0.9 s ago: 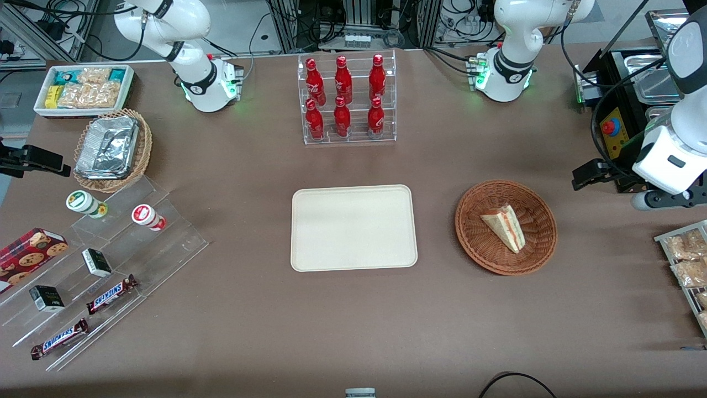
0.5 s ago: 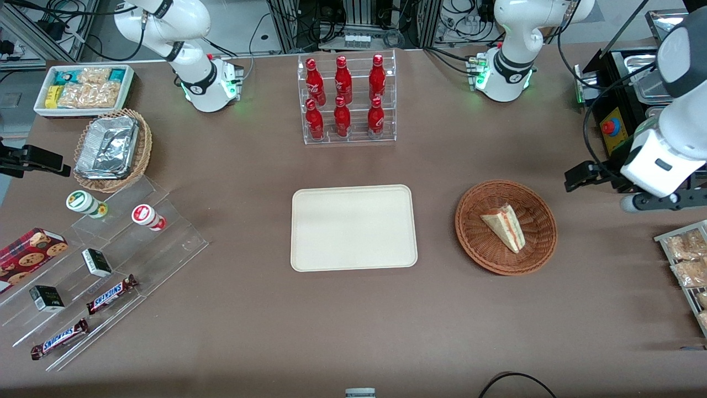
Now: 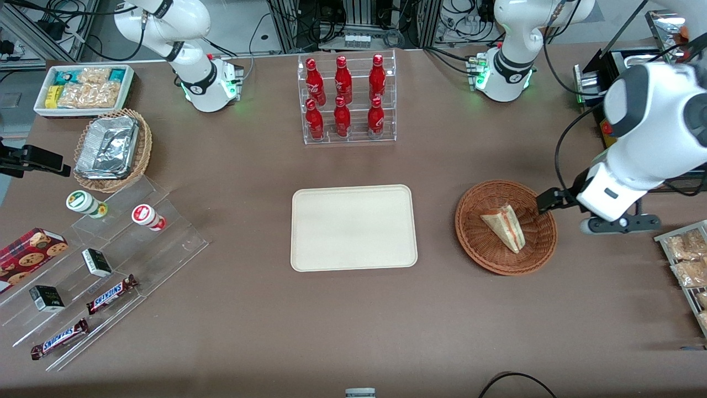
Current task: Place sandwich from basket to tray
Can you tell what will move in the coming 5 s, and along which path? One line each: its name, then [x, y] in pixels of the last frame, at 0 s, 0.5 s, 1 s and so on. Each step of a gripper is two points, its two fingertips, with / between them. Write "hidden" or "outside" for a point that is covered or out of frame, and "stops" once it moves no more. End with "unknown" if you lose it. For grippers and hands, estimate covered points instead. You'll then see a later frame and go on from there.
triangular sandwich: [505, 227] [505, 227] [505, 227] [505, 227] [505, 227] [505, 227] [505, 227] [509, 230] [454, 239] [399, 237] [367, 235]
gripper: [542, 211]/[580, 208] [522, 222]/[556, 219] [507, 223]/[533, 209] [500, 226]/[519, 205] [496, 229]/[514, 207] [492, 230]/[508, 211] [498, 221]/[505, 213] [504, 220]/[509, 216] [450, 225]/[456, 222] [394, 222]/[400, 221] [363, 224]/[369, 222]

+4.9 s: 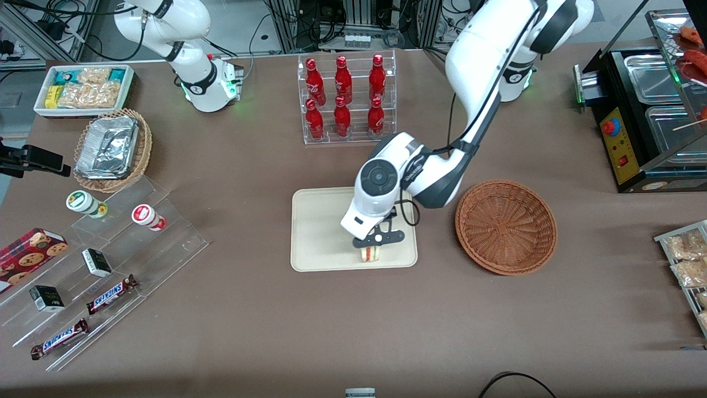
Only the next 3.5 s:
triangular sandwich: [370, 237] [359, 230] [354, 227] stops
gripper: [367, 223]/[373, 223] [355, 219]/[361, 218] [347, 213]/[353, 212] [342, 216]/[358, 212] [327, 217]/[358, 210] [364, 232]/[399, 223] [449, 237]/[487, 232] [517, 215]/[557, 217]

